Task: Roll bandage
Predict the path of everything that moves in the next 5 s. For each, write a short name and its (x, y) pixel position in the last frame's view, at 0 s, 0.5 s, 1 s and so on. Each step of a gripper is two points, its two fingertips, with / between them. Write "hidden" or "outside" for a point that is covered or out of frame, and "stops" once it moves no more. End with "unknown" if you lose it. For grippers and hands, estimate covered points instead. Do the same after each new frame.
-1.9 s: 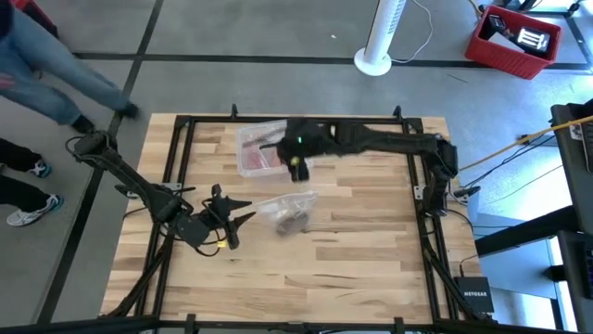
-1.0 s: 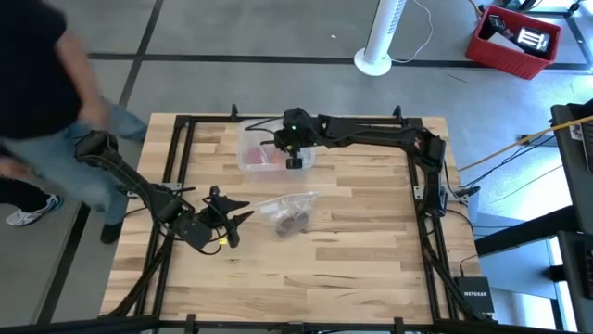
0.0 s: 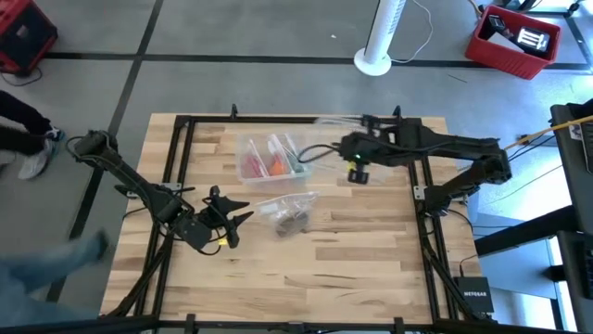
clear lid with black handle: (348, 146) (355, 167) (362, 187) stops
zip bag with rolled bandage: (288, 213) (288, 213) (288, 213) (288, 213) (288, 213) (288, 212) (281, 183) (277, 143) (276, 148) (276, 152) (275, 156)
robot's left gripper: (250, 204)/(254, 212) (250, 204)/(254, 212) (250, 205)/(254, 212) (250, 204)/(254, 212) (250, 204)/(254, 212) (250, 205)/(254, 212) (253, 183)/(257, 192) (237, 132)/(244, 139) (259, 148)/(264, 155) (266, 156)/(269, 163) (266, 160)/(269, 167)
robot's right gripper: (346, 148)/(347, 146) (365, 168)/(367, 166) (357, 183)/(360, 176) (330, 195)/(332, 179) (315, 208)/(314, 192) (307, 198)/(307, 196) (297, 166)/(297, 165) (293, 125)/(293, 125) (292, 145)/(292, 145) (293, 151)/(293, 149) (280, 149)/(281, 142)

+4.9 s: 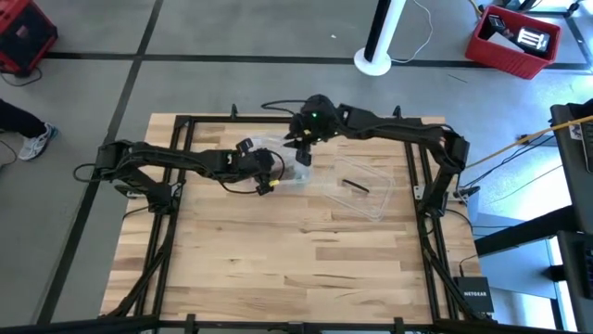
clear lid with black handle: (358, 186) (358, 186) (358, 186) (358, 186) (358, 186) (358, 186) (358, 186) (361, 181) (363, 177) (355, 166) (308, 140)
robot's left gripper: (266, 160)/(269, 167) (267, 159)/(270, 166) (265, 149)/(269, 156) (260, 161)/(264, 167) (261, 161)/(264, 168) (266, 154)/(269, 161) (263, 158)/(266, 165) (263, 161)/(266, 168) (264, 164)/(267, 172) (241, 152)/(245, 159) (236, 150)/(240, 157)
robot's right gripper: (286, 146)/(287, 140) (280, 158)/(281, 152) (281, 158)/(282, 152) (279, 159)/(280, 152) (280, 155)/(281, 139) (329, 166)/(330, 148) (357, 183)/(363, 170) (355, 190)/(359, 181) (356, 184)/(357, 182) (364, 159)/(365, 157) (315, 137)/(315, 134)

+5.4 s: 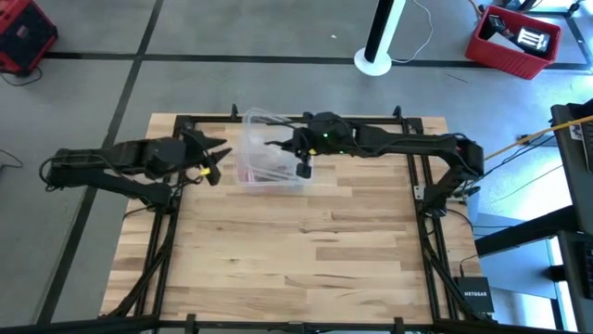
clear lid with black handle: (273, 146) (268, 146) (262, 150) (256, 155) (255, 156) (255, 157) (255, 154) (257, 153) (260, 153) (261, 161) (261, 168)
clear plastic storage box: (273, 161) (270, 162) (266, 162) (261, 162) (260, 163) (260, 163) (264, 161) (265, 161) (266, 161) (266, 168) (265, 174)
zip bag with rolled bandage: (273, 160) (270, 161) (266, 161) (261, 162) (260, 163) (260, 163) (263, 161) (264, 161) (266, 161) (265, 168) (264, 174)
robot's left gripper: (228, 142)/(233, 149) (227, 139)/(232, 146) (219, 138)/(224, 145) (213, 140)/(218, 147) (194, 152)/(199, 159) (207, 170)/(211, 176) (220, 171)/(224, 177) (218, 179)/(222, 186) (216, 177)/(220, 184) stops
robot's right gripper: (283, 148)/(284, 146) (277, 153)/(278, 151) (266, 152)/(266, 150) (258, 157)/(259, 155) (257, 158)/(257, 156) (257, 159)/(257, 156) (256, 157)/(256, 154) (261, 159)/(260, 156) (263, 154)/(263, 151) (263, 161)/(262, 158) (260, 171)/(260, 168)

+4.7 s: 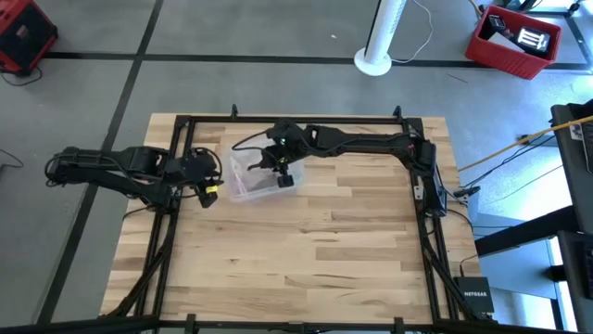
robot's left gripper: (219, 175)/(222, 181) (221, 174)/(224, 181) (222, 174)/(225, 180) (222, 173)/(226, 180) (223, 173)/(226, 180) (224, 168)/(227, 174) (221, 167)/(226, 173) (225, 166)/(229, 173) (241, 175)/(242, 179) (235, 187)/(235, 187) (233, 187)/(233, 187)
robot's right gripper: (261, 167)/(261, 164) (260, 173)/(259, 170) (259, 171)/(258, 168) (259, 174)/(258, 172) (256, 178)/(255, 175) (262, 177)/(259, 165) (282, 166)/(280, 155) (283, 161)/(283, 151) (311, 152)/(312, 144) (339, 162)/(340, 160) (355, 169)/(355, 169)

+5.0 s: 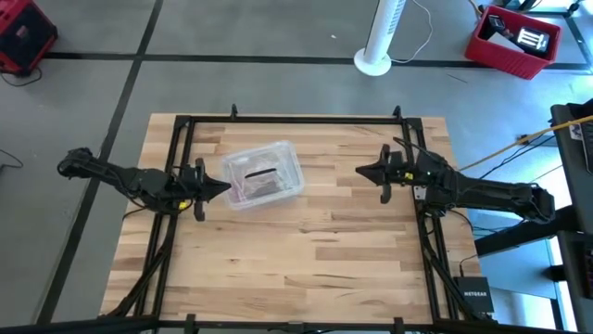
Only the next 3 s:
robot's right gripper: (355, 169)/(355, 169) (360, 178)/(360, 178) (366, 172)/(366, 172) stops

